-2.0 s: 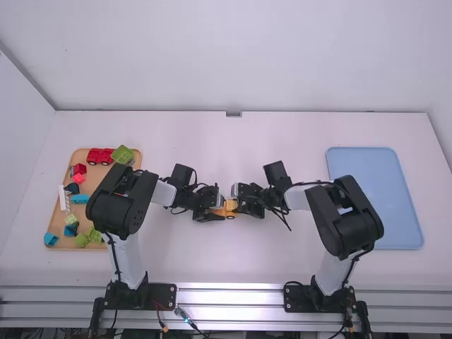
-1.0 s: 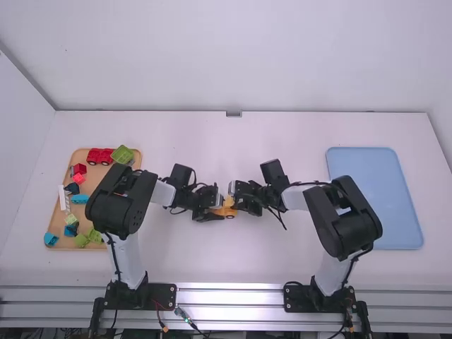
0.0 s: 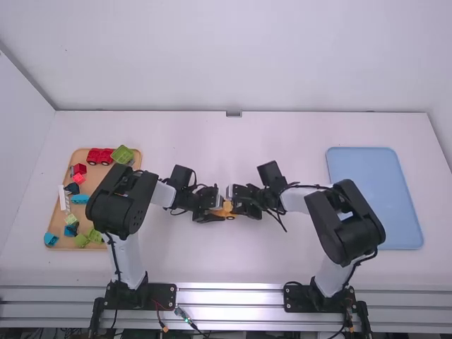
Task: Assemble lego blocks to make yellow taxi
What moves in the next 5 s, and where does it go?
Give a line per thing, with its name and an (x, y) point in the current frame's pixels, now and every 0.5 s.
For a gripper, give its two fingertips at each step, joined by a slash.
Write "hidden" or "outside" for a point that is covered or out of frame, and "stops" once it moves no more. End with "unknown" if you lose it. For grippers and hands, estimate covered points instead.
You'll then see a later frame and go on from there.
robot's left gripper: (225, 203)/(224, 219) (225, 203)/(224, 219) (225, 203)/(224, 219) (225, 203)/(224, 219) (225, 203)/(224, 219) (225, 203)/(224, 219) (225, 203)/(224, 219) (225, 203)/(224, 218) (225, 202)/(224, 218) (225, 202)/(224, 218) (224, 194)/(224, 220)
robot's right gripper: (231, 212)/(231, 203) (230, 213)/(230, 205) (230, 212)/(230, 203) (230, 213)/(230, 202) (229, 213)/(229, 197) (227, 205)/(227, 205) (226, 206)/(226, 206) (225, 206)/(225, 206) (226, 206)/(226, 206) (228, 206)/(228, 196) (233, 200)/(236, 172)

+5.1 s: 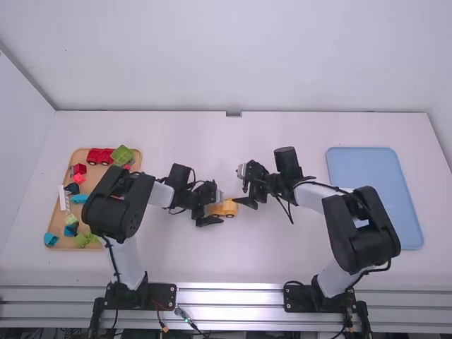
robot's left gripper: (222, 195)/(223, 221) (192, 180)/(198, 205) (112, 162)/(141, 155) (82, 206)/(102, 181) (85, 203)/(107, 182) (82, 206)/(101, 187) (87, 206)/(99, 194) (91, 209)/(102, 197) (96, 208)/(106, 197) (98, 210)/(108, 199) (100, 210)/(108, 202)
robot's right gripper: (233, 199)/(236, 172) (233, 193)/(238, 166) (232, 186)/(240, 159) stops

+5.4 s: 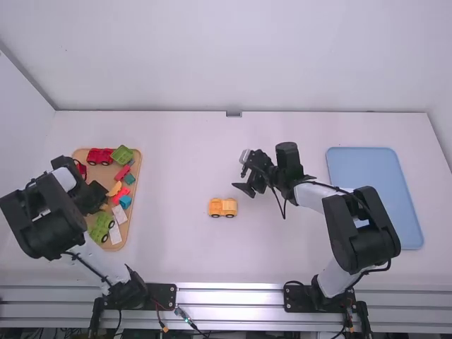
small yellow lego brick: (102, 206) (98, 199) (91, 190) hidden hidden hidden hidden hidden hidden hidden hidden
robot's left gripper: (102, 208)/(106, 204) (102, 209)/(106, 205) (90, 185)/(95, 181) (138, 156)/(144, 156) (189, 165)/(193, 169) (206, 175)/(209, 180) (209, 175)/(212, 180) (216, 175)/(219, 181) stops
robot's right gripper: (233, 183)/(243, 158) (233, 183)/(243, 158) (230, 173)/(243, 152) (225, 161)/(240, 145) (236, 164)/(246, 153) (222, 175)/(230, 165) (218, 178)/(224, 171) stops

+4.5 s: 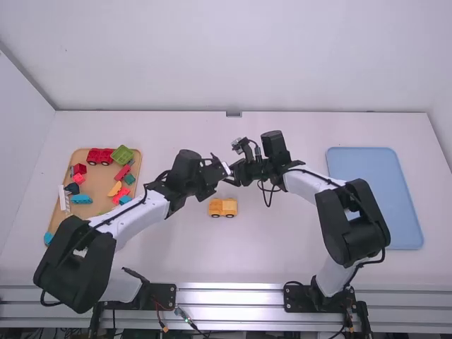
small yellow lego brick: hidden hidden hidden hidden hidden (220, 174) (222, 176) (222, 178) (222, 181) (224, 185) (225, 186)
robot's left gripper: (215, 174)/(218, 179) (216, 174)/(219, 179) (217, 173)/(220, 178) (217, 171)/(221, 178) (209, 162)/(225, 187) (199, 163)/(215, 188) (207, 166)/(215, 189) (217, 169)/(220, 191) (221, 174)/(223, 194) (222, 180)/(225, 197) (222, 180)/(224, 196)
robot's right gripper: (217, 177)/(222, 172) (216, 176)/(222, 172) (217, 175)/(222, 172) (218, 175)/(222, 172) (218, 174)/(222, 172) (221, 174)/(225, 169) (225, 176)/(226, 170) (224, 180)/(225, 173) (225, 184)/(225, 177) stops

